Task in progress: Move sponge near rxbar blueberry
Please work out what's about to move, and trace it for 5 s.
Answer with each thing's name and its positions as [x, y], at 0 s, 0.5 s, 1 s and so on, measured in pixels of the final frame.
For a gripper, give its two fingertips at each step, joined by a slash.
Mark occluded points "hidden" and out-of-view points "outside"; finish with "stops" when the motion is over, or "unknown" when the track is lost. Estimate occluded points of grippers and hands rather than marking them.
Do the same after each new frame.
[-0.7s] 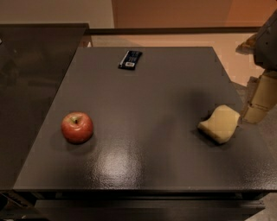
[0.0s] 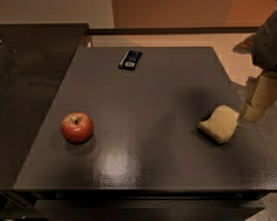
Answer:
yellow sponge: [220, 124] [220, 124] [220, 124] [220, 124] [220, 124] [220, 124] [220, 124] [218, 123] [211, 111] [203, 94] [190, 79]
robot gripper: [233, 50]/[241, 124] [224, 58]/[236, 126] [218, 68]/[236, 133] [214, 77]/[237, 140] [210, 86]/[239, 148] [210, 94]/[237, 149] [211, 105]/[229, 144] [211, 111]/[223, 138] [207, 100]/[217, 124] [200, 84]/[207, 107] [189, 69]/[194, 91]

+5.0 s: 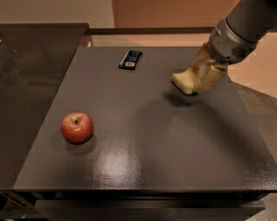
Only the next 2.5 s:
yellow sponge: [190, 79] [177, 71] [165, 66] [155, 62] [145, 57] [143, 57]
robot gripper: [189, 69]/[194, 91] [177, 61]/[179, 82] [166, 56]/[167, 76] [156, 53]/[157, 71] [146, 50]/[146, 66] [144, 49]/[145, 66]

